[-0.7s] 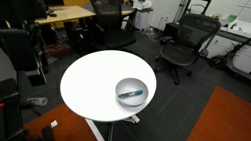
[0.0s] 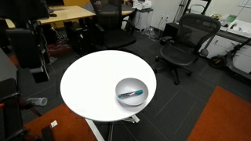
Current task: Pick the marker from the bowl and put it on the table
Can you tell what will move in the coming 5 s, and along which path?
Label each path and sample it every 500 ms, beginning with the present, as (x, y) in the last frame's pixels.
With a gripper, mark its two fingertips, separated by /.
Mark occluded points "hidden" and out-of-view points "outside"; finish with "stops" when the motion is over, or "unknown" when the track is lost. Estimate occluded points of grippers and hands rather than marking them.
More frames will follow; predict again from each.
gripper: (44, 80)/(46, 64) (73, 70)/(68, 58) (97, 72)/(92, 60) (116, 79)/(112, 67) (127, 86)/(123, 73) (131, 92)/(128, 78) (134, 95)/(130, 82) (135, 99)/(130, 86) (134, 100)/(130, 87) (134, 99)/(131, 92) (133, 97)/(132, 95)

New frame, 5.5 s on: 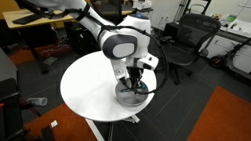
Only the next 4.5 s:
teal marker: (133, 89) (132, 73) (119, 62) (103, 60) (96, 65) (96, 73) (96, 79) (97, 83) (98, 86) (98, 86)
gripper: (135, 91)/(134, 89) (136, 75)/(134, 73) (122, 62)/(121, 61) (105, 61)/(103, 59) (98, 66)/(97, 65) (98, 74)/(97, 72) (99, 80)/(97, 77) (103, 74)/(99, 67) (104, 63)/(98, 56) (99, 55)/(92, 48)

